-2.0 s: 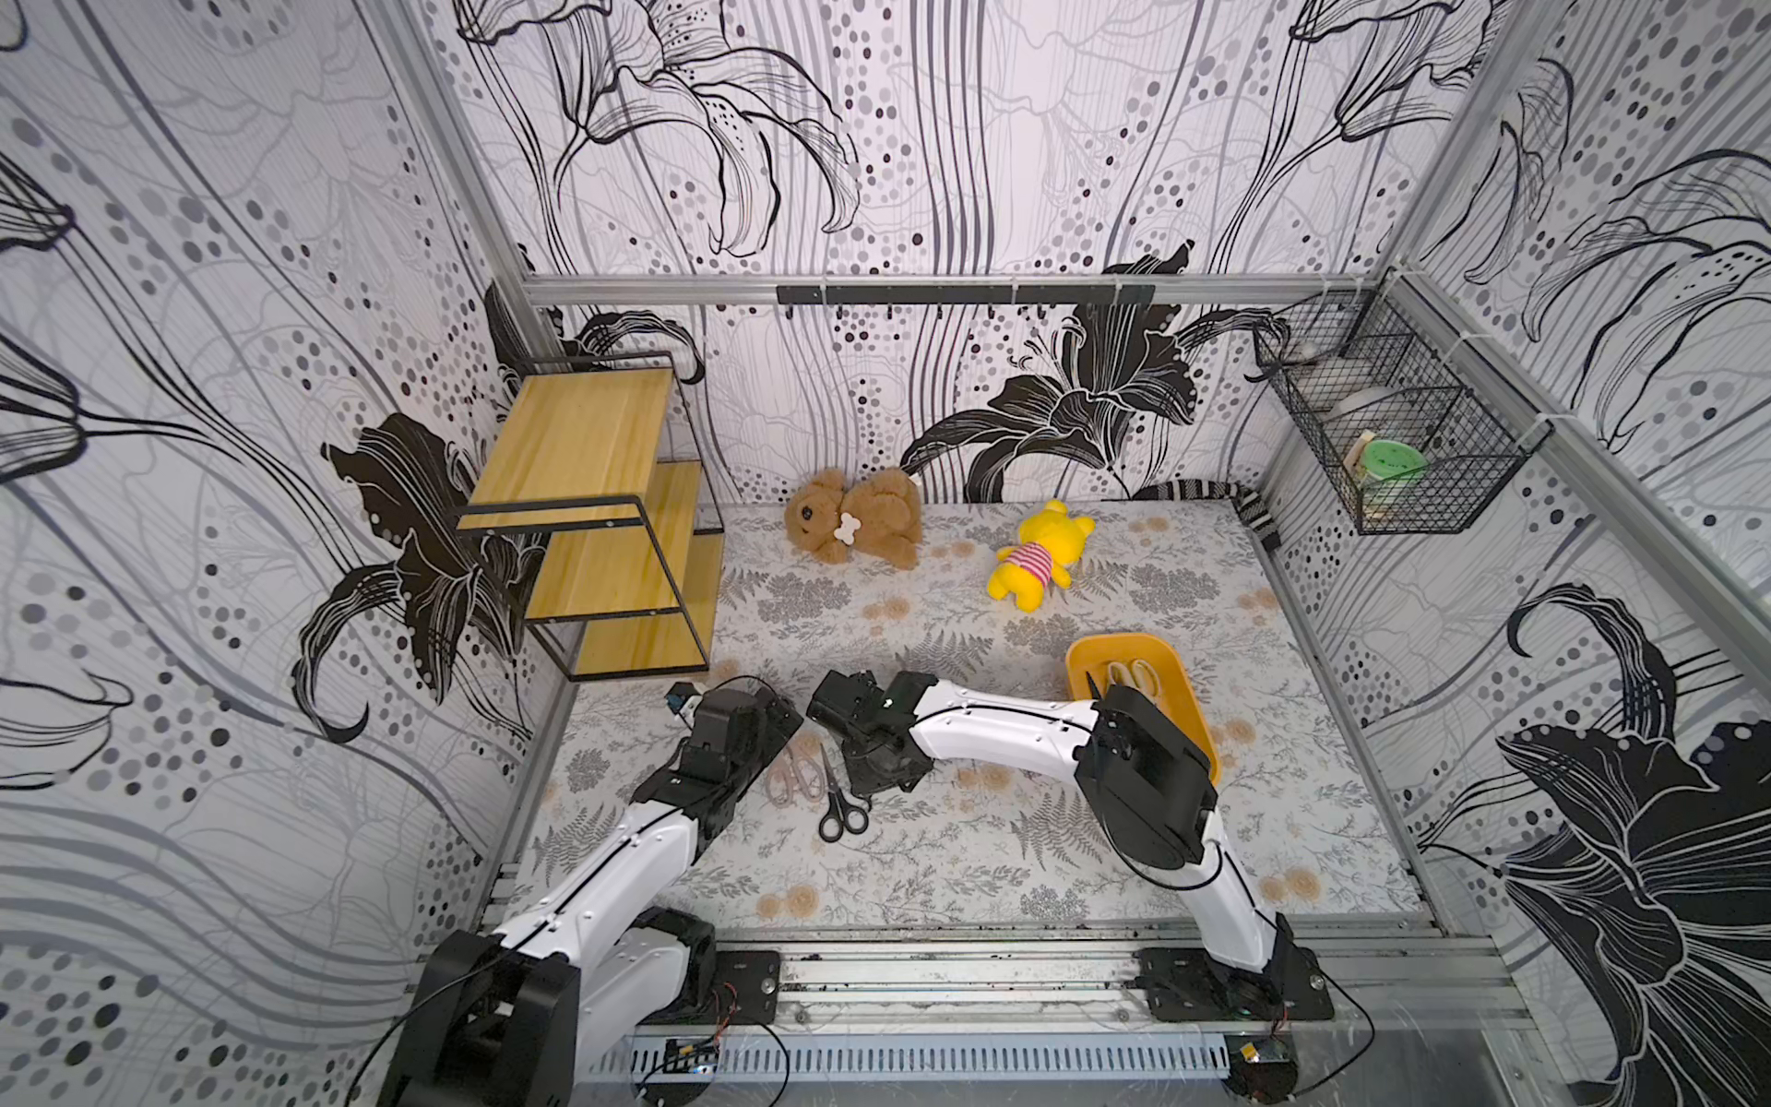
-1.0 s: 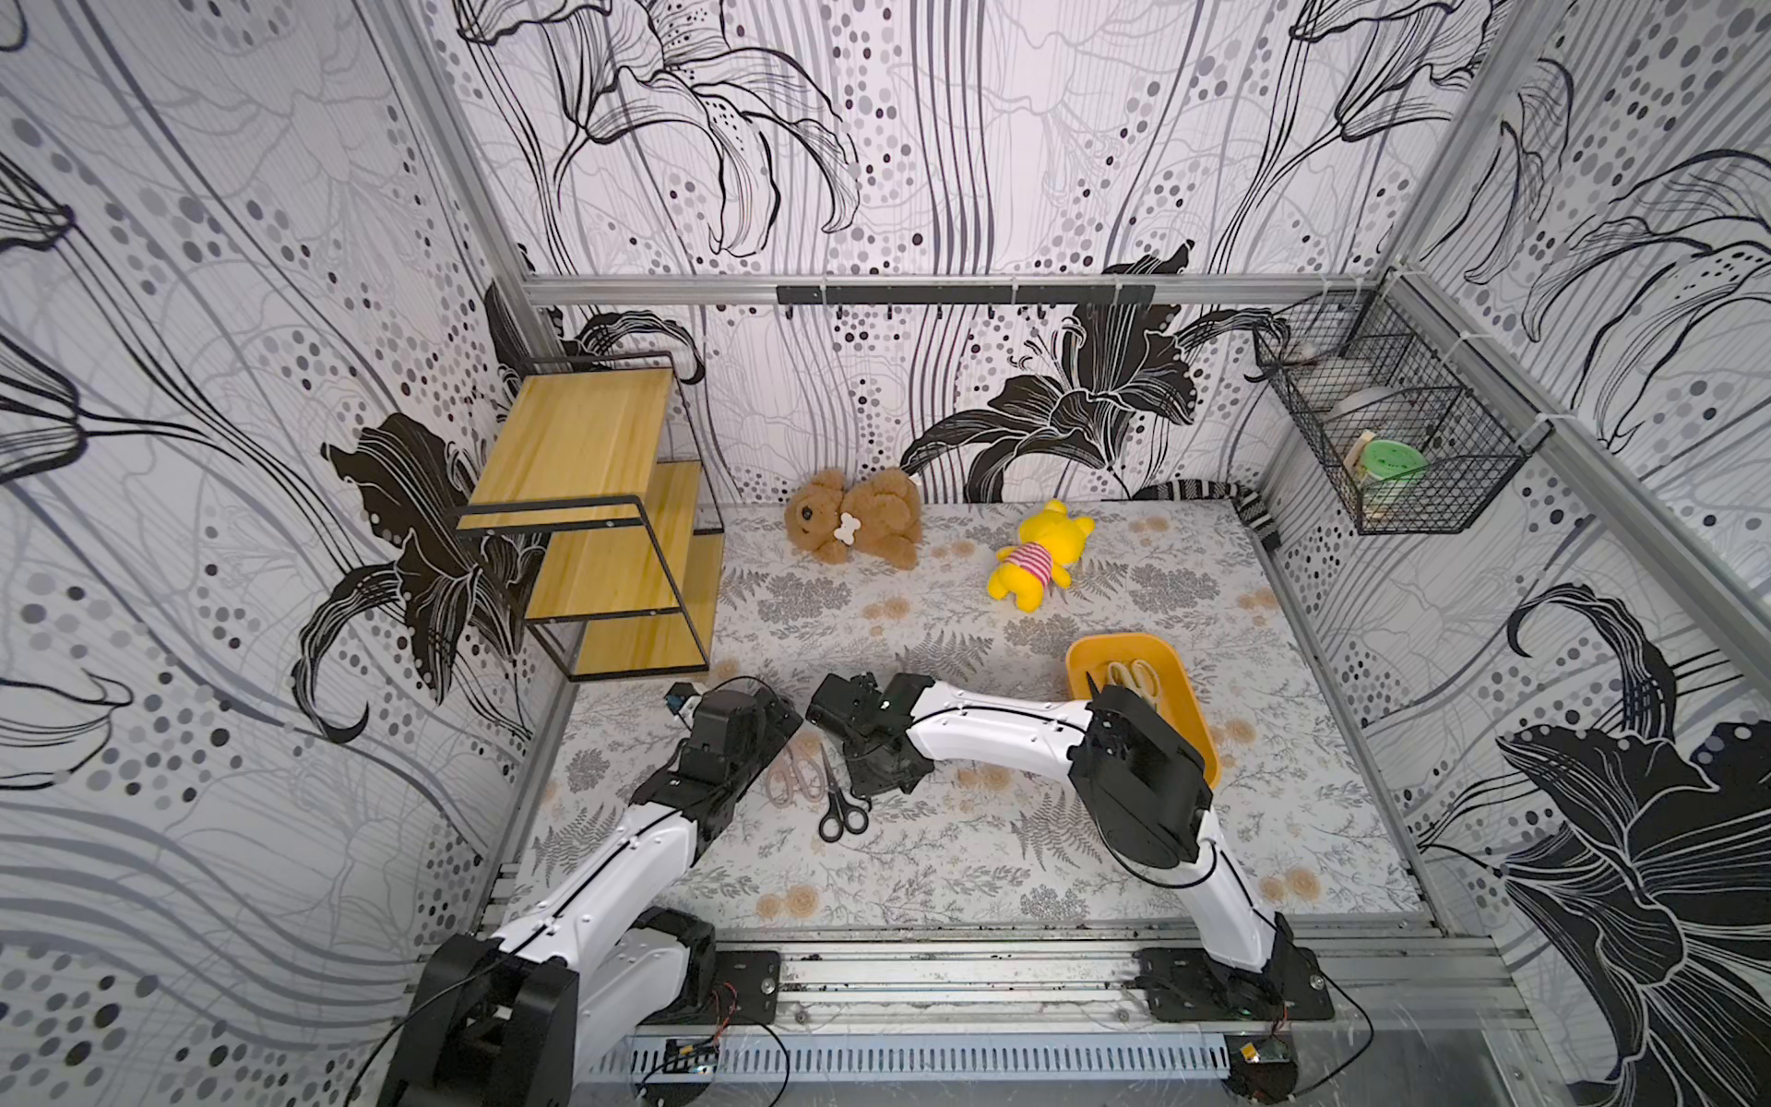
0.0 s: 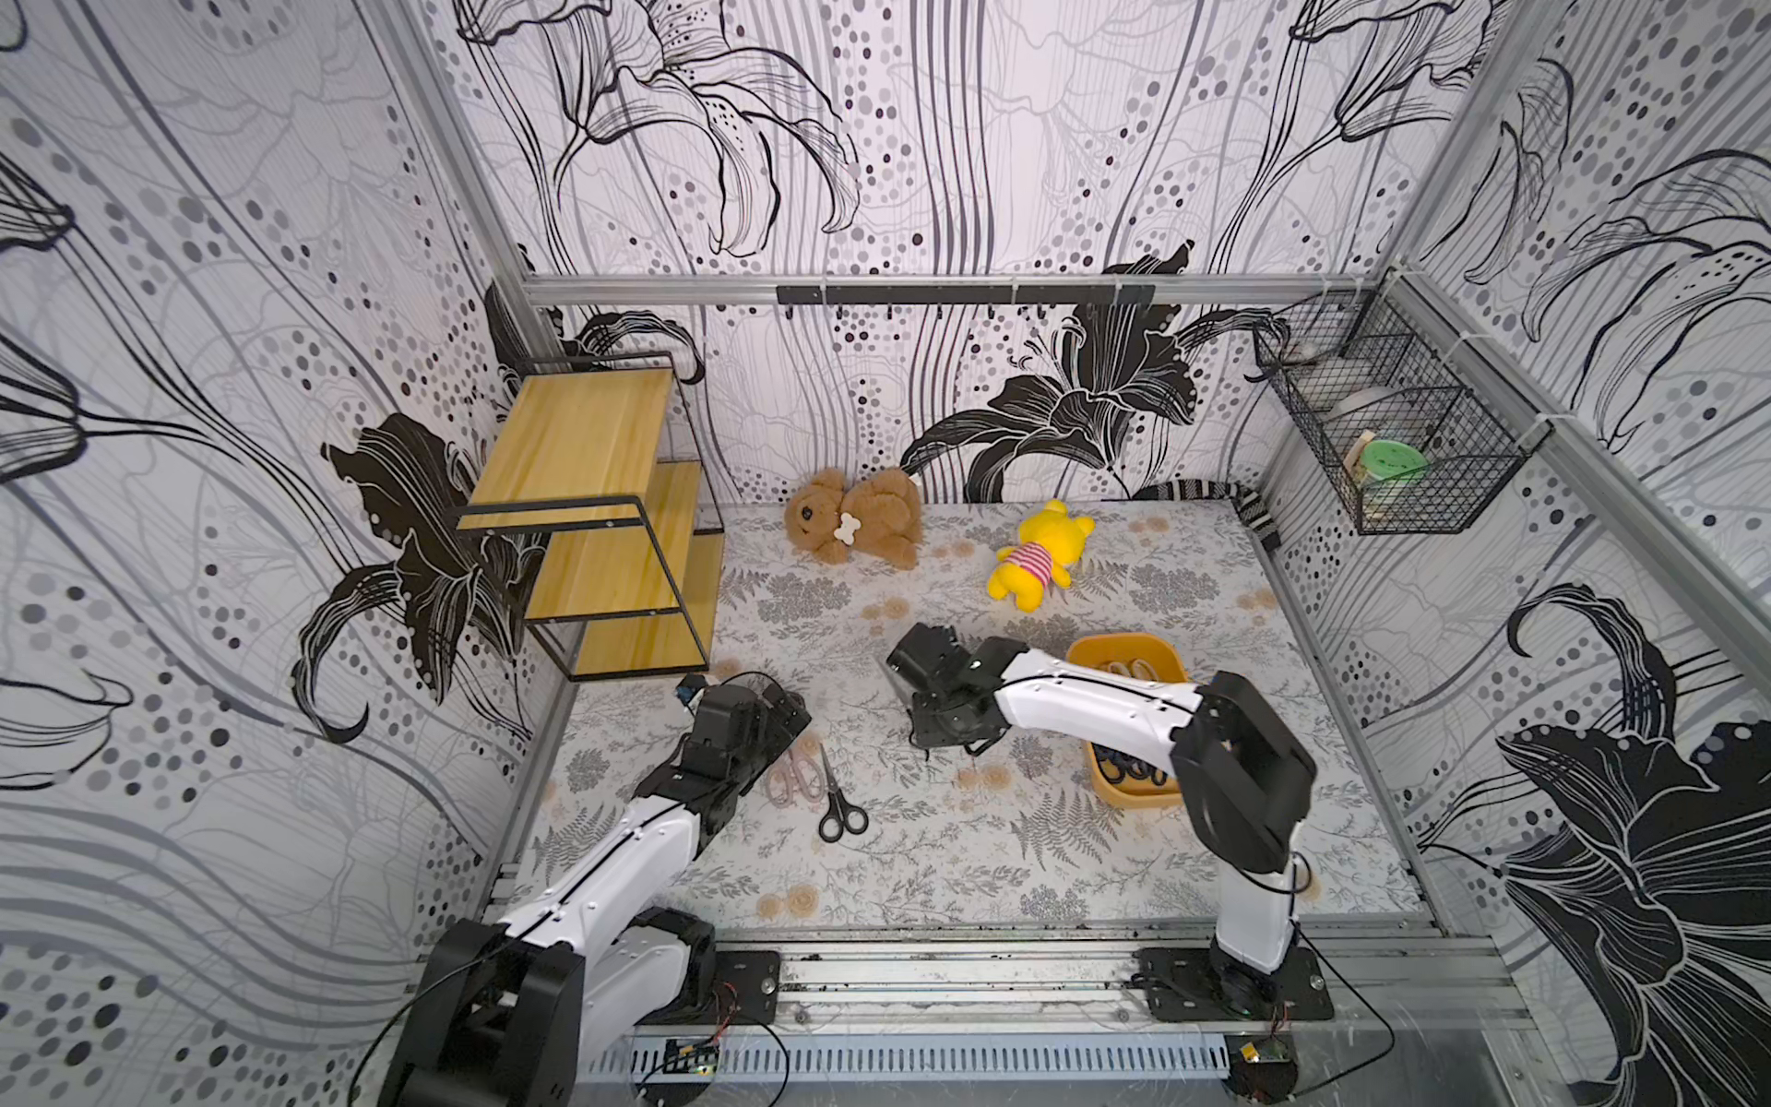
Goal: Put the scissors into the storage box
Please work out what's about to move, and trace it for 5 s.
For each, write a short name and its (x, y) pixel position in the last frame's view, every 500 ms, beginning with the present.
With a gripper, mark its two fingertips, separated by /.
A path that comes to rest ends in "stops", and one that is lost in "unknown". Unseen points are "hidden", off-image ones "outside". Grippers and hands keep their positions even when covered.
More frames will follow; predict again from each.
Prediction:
robot's left gripper: (757, 747)/(800, 699) (820, 719)/(870, 685) (828, 718)/(881, 687) (815, 730)/(871, 700) (785, 789)/(847, 760) (809, 820)/(870, 792) (868, 803)/(927, 778) (806, 759)/(859, 721) (753, 759)/(796, 708) stops
robot's right gripper: (943, 729)/(944, 728) (1130, 689)/(1131, 690) (1158, 762)/(1160, 762) (1145, 737)/(1169, 744) (1022, 697)/(1047, 698) (987, 700)/(1011, 701) (991, 703)/(1014, 703) (941, 726)/(962, 722) (891, 754)/(906, 746) (899, 765)/(912, 757) (896, 774)/(908, 766)

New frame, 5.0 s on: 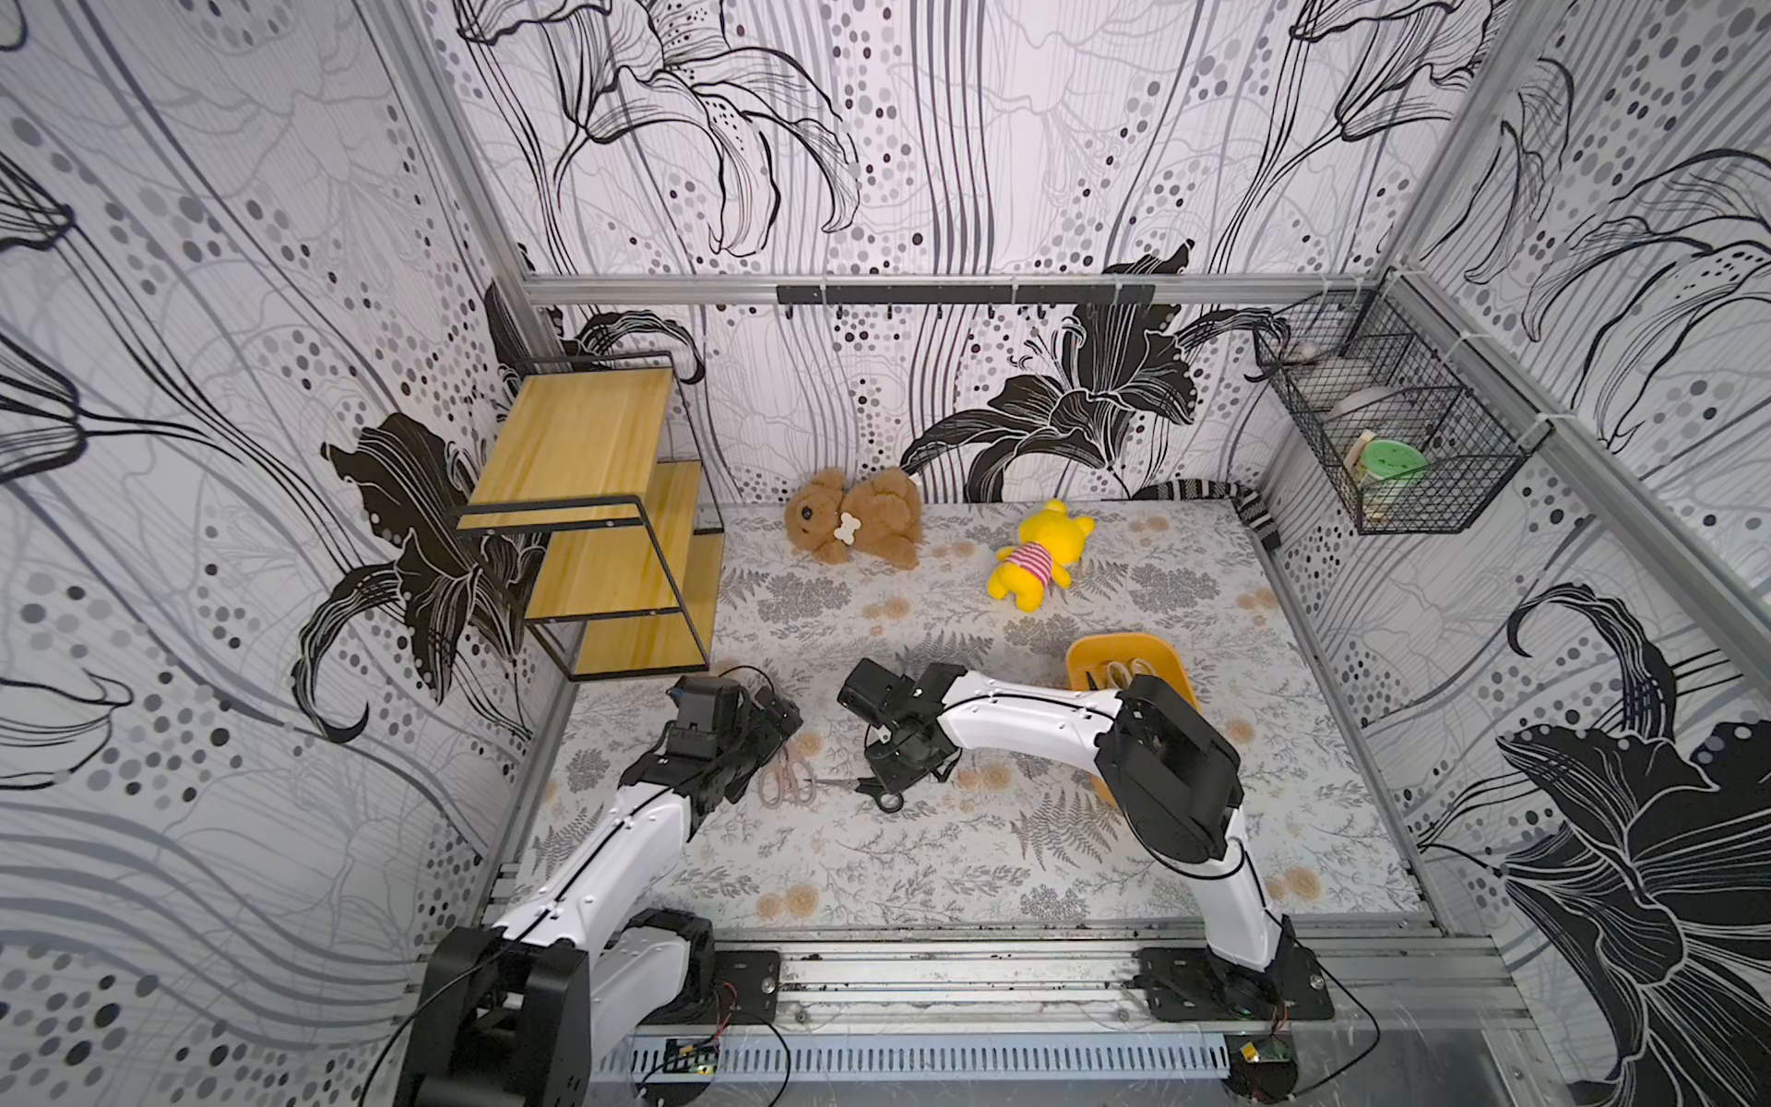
black-handled scissors: (869, 789) (869, 787) (897, 768) (991, 720) (1151, 753) (1151, 764) (1151, 764) (1151, 764) (1151, 764) hidden hidden
pink scissors: (786, 764) (786, 764) (786, 764) (786, 764) (786, 764) (786, 764) (786, 764) (803, 760) (823, 739) stops
robot's left gripper: (754, 759)/(796, 709) (753, 758)/(795, 707) (754, 755)/(794, 703) (755, 747)/(795, 697) (757, 747)/(797, 696) (741, 749)/(787, 701) (739, 758)/(788, 712) (761, 759)/(806, 714) (816, 759)/(855, 716) (763, 736)/(804, 688) (732, 744)/(768, 689)
robot's right gripper: (896, 774)/(908, 766) (904, 770)/(908, 767) (914, 768)/(918, 765) (1007, 716)/(1012, 715) (1153, 707)/(1158, 708) (1168, 755)/(1174, 756) (1148, 705)/(1185, 714) (1072, 679)/(1106, 685) (987, 699)/(1018, 698) (871, 720)/(896, 708) (826, 741)/(843, 725)

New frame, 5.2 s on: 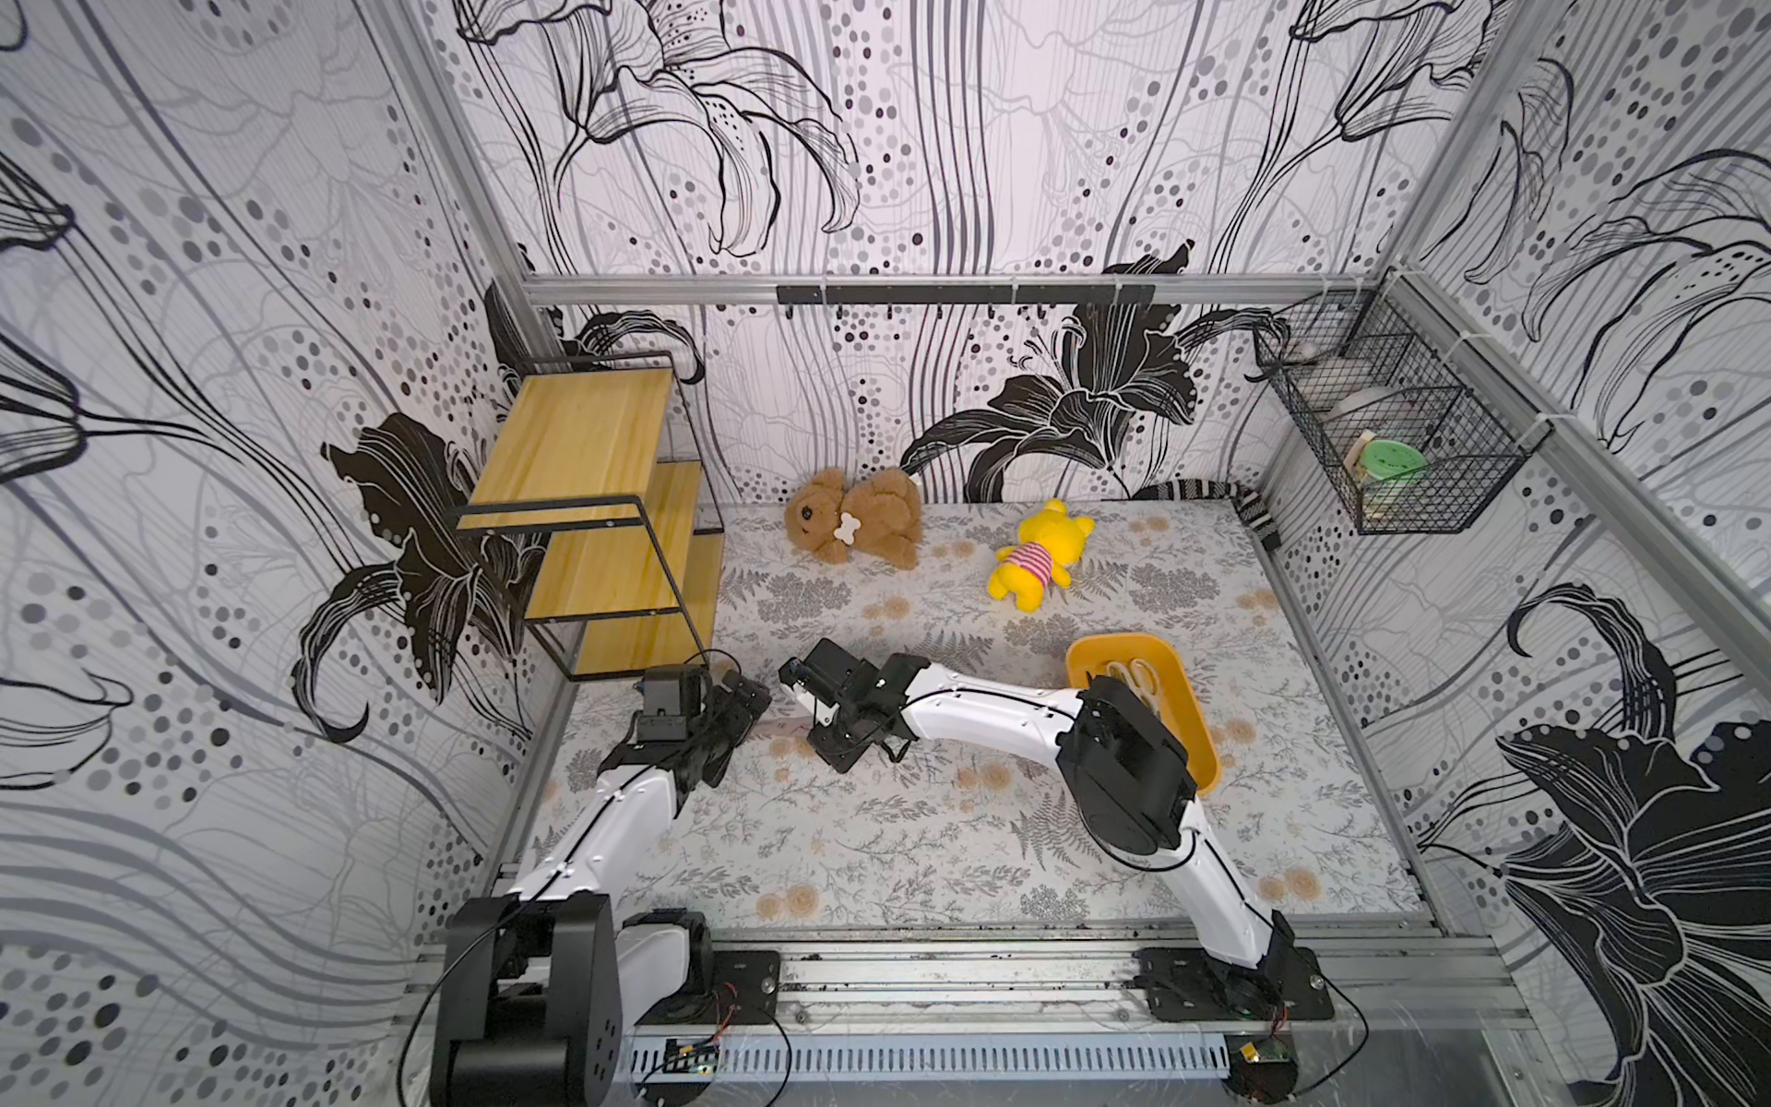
pink scissors: (814, 728) (814, 728) (814, 728) (826, 726) (866, 672) (981, 606) (1090, 625) (1143, 742) stops
robot's left gripper: (731, 744)/(766, 689) (730, 744)/(764, 689) (728, 744)/(762, 689) (727, 743)/(762, 688) (729, 749)/(763, 694) (739, 750)/(774, 697) (748, 745)/(783, 693) (750, 738)/(786, 687) (747, 741)/(784, 690) (714, 670)/(764, 631) (689, 654)/(754, 640)
robot's right gripper: (826, 747)/(840, 732) (831, 754)/(841, 741) (844, 747)/(844, 746) (844, 748)/(845, 746) (856, 725)/(857, 724) (987, 648)/(989, 648) (1095, 714)/(1097, 714) (1118, 763)/(1120, 763) (1115, 754)/(1124, 755) (1115, 672)/(1150, 676) (1139, 660)/(1172, 660)

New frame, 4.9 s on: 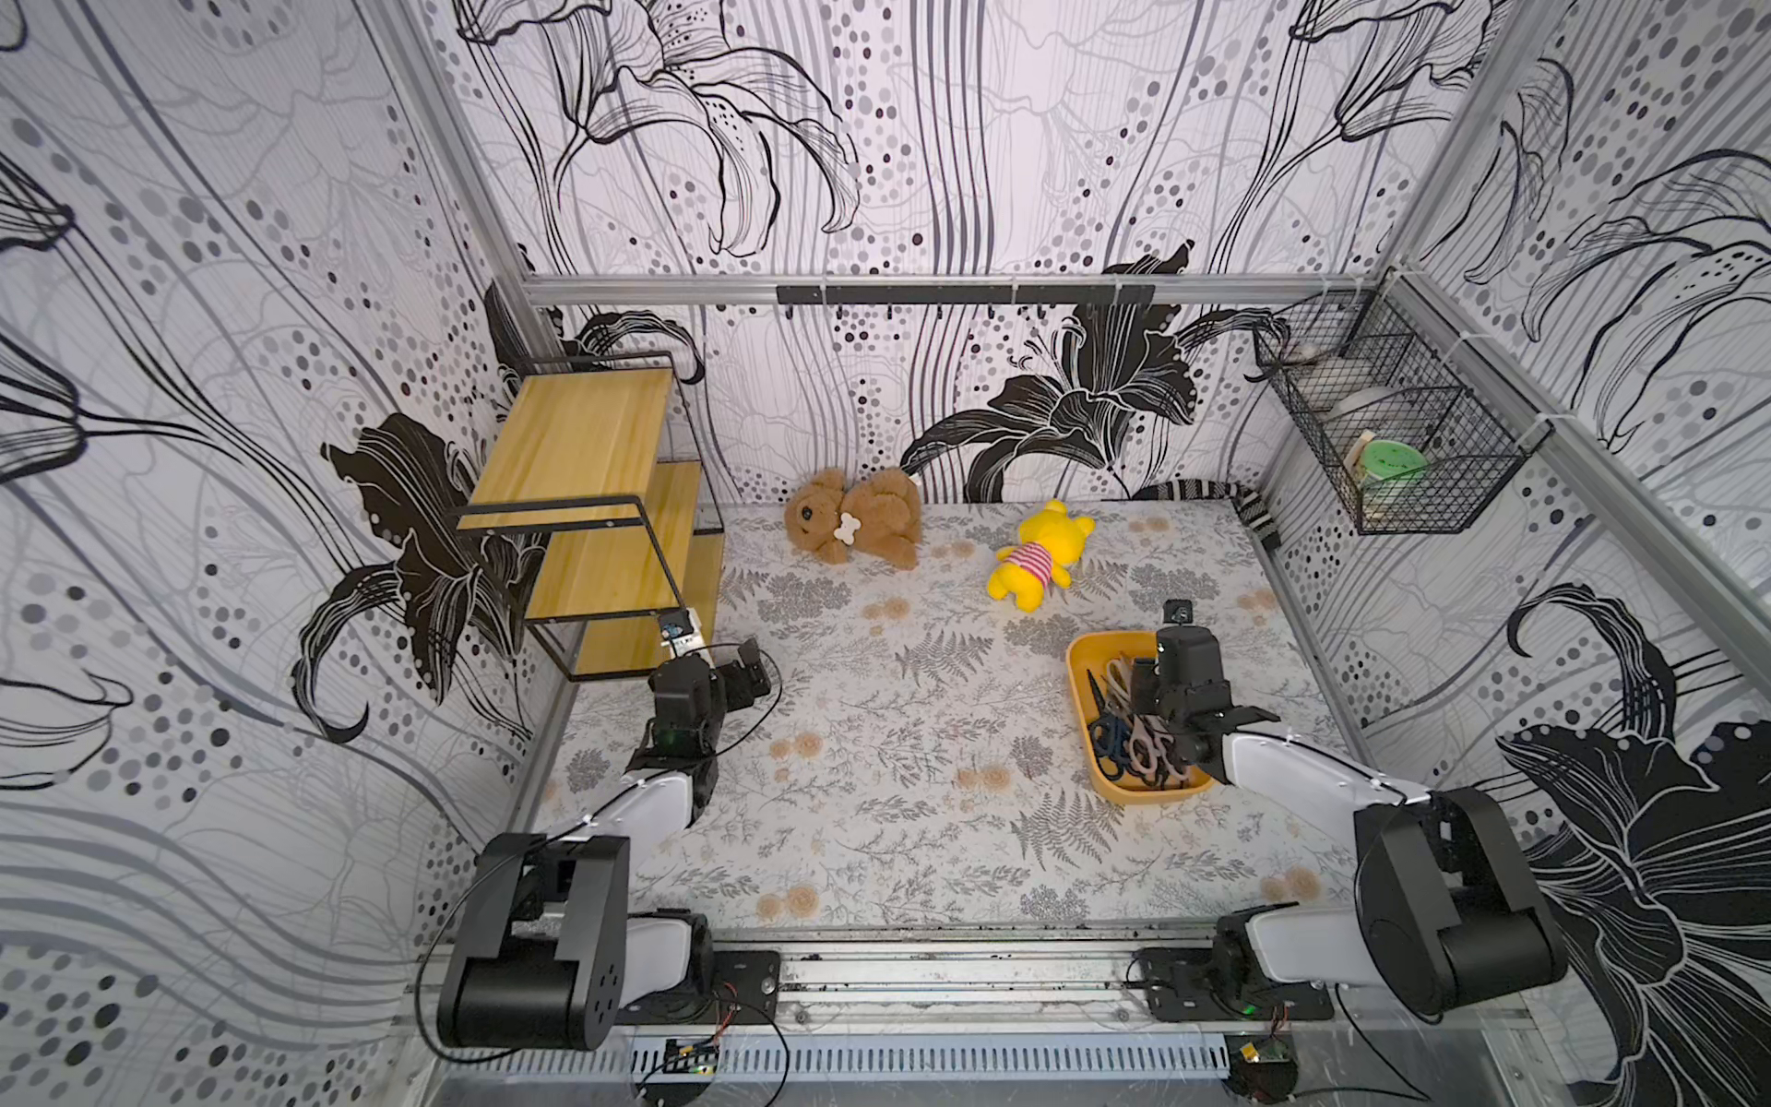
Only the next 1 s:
robot's right gripper: (1140, 670)/(1174, 671) (1141, 659)/(1174, 655) (1146, 664)/(1208, 661)

